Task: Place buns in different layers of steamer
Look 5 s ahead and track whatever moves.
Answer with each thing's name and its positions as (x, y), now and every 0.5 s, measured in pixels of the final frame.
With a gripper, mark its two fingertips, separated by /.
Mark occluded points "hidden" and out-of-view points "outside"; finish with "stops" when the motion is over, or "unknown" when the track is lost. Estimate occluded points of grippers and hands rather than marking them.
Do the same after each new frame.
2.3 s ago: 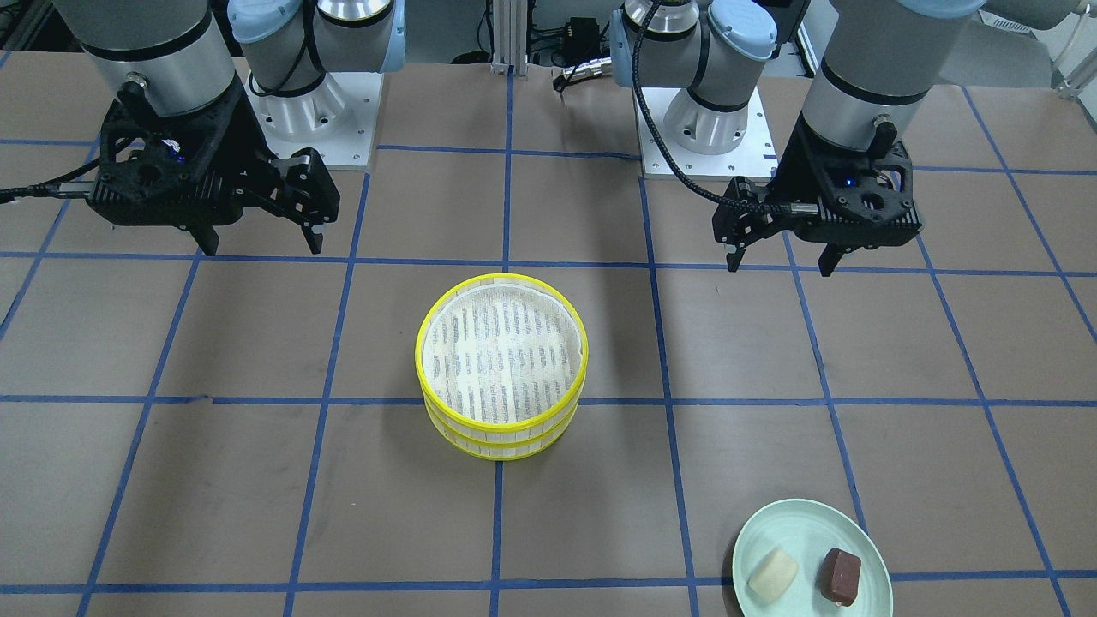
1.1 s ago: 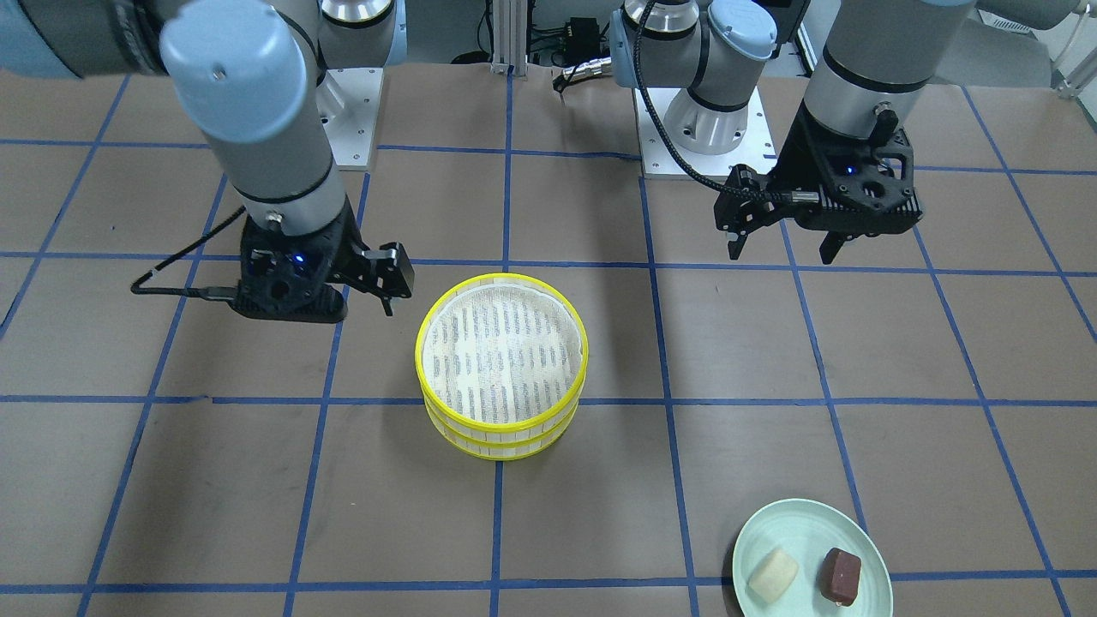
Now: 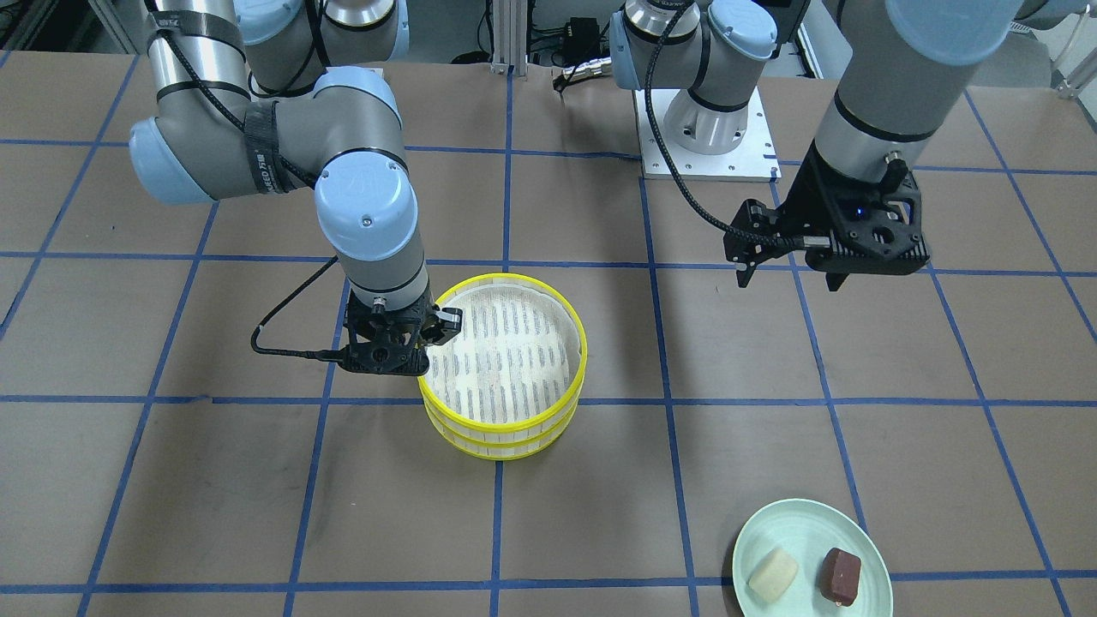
yellow-rimmed steamer layer: (500, 358) (432, 346) (363, 334) (305, 324) stops
white bun: (773, 574) (773, 574) (773, 574) (773, 574) (773, 574) (773, 574) (773, 574) (779, 577) (758, 566) (678, 525) (572, 473)
robot's left gripper: (824, 288)/(742, 285) (851, 392)/(769, 389) (856, 518)/(776, 514) (831, 599)/(754, 568) outside/(760, 577) outside/(755, 571) (814, 607)/(765, 574) (794, 596)/(786, 591) (777, 576)/(771, 573) (680, 529)/(674, 528) (552, 461)/(547, 461)
robot's right gripper: (425, 349)/(401, 347) (401, 348)/(395, 348) (276, 329)/(269, 329) (208, 317)/(201, 317) stops

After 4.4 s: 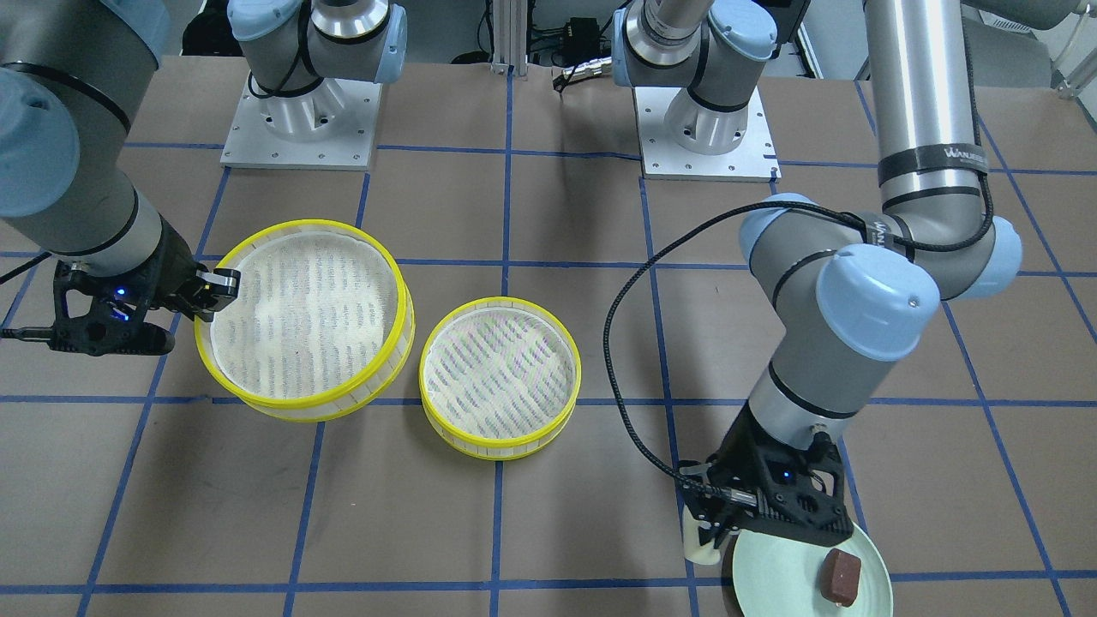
yellow-rimmed steamer layer: (305, 320) (305, 320) (305, 320) (305, 320) (306, 320) (325, 323) (414, 336) (470, 341) (483, 347) (496, 354) (500, 357)
white bun: (701, 536) (595, 484) (534, 447) (505, 421) (485, 402) (485, 399) hidden hidden hidden hidden hidden
robot's left gripper: (707, 541)/(702, 540) (571, 475)/(566, 475) (519, 417)/(515, 417) (516, 386)/(495, 388) (552, 377)/(494, 385) (655, 423)/(587, 428) (809, 483)/(733, 466) (885, 539)/(809, 505) (894, 572)/(822, 534) (884, 596)/(816, 556) (861, 595)/(824, 573)
robot's right gripper: (209, 314)/(202, 314) (209, 314)/(202, 314) (209, 314)/(202, 314) (209, 314)/(202, 313) (209, 314)/(202, 313) (225, 314)/(218, 313) (346, 324)/(339, 323) (386, 320)/(380, 319) (406, 329)/(400, 328) (417, 339)/(411, 338) (418, 339)/(412, 338)

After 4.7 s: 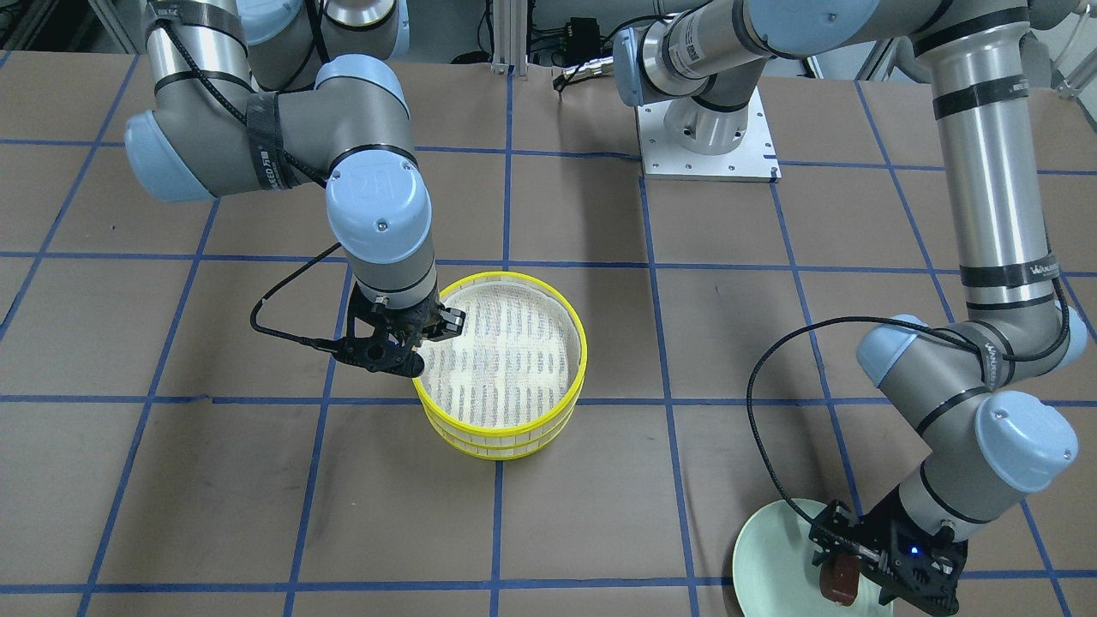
brown bun: (840, 576) (848, 576) (856, 577) (865, 578) (819, 563) (694, 483) (546, 382) (509, 351) (507, 342) stops
robot's left gripper: (881, 599)/(815, 561) (856, 592)/(831, 578) (864, 588)/(852, 583) (863, 577)/(855, 576) (779, 544)/(771, 544) (633, 455)/(626, 455) (525, 368)/(518, 369) (509, 335)/(483, 339) (537, 321)/(469, 331) (554, 324)/(485, 333) (703, 342)/(626, 345)
robot's right gripper: (418, 340)/(412, 338) (418, 339)/(413, 337) (419, 337)/(414, 336) (433, 340)/(396, 333) (431, 352)/(357, 338) (389, 345)/(309, 330) (326, 298)/(239, 279) (336, 271)/(248, 259) (349, 252)/(254, 249) (344, 234)/(247, 230) (343, 234)/(247, 231)

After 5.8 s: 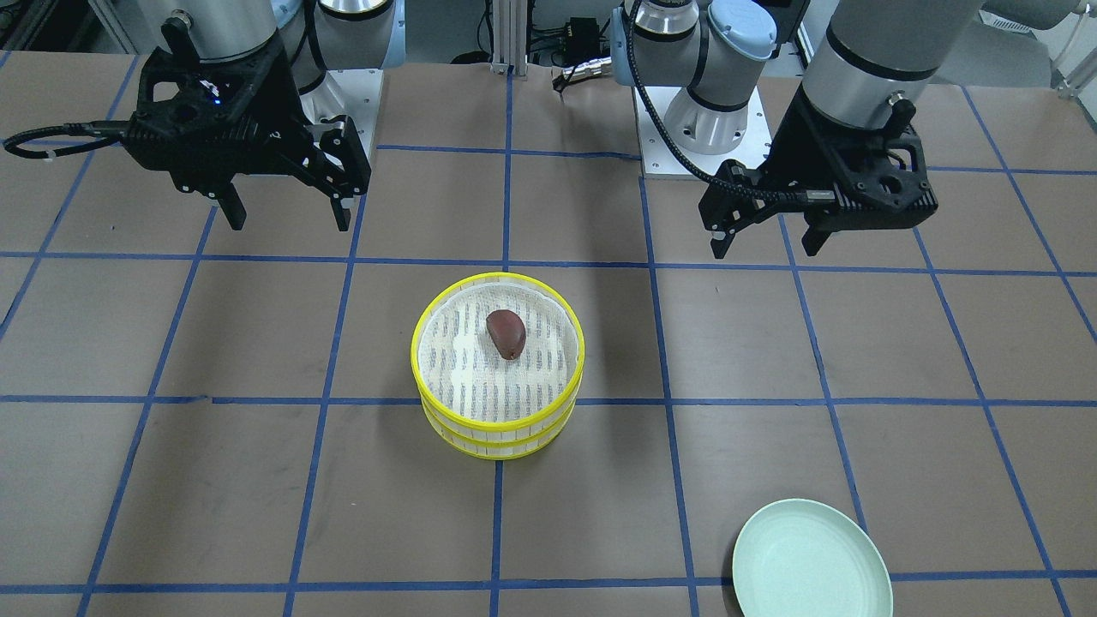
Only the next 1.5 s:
robot's left gripper: (799, 253)/(716, 256) (803, 240)/(717, 238) stops

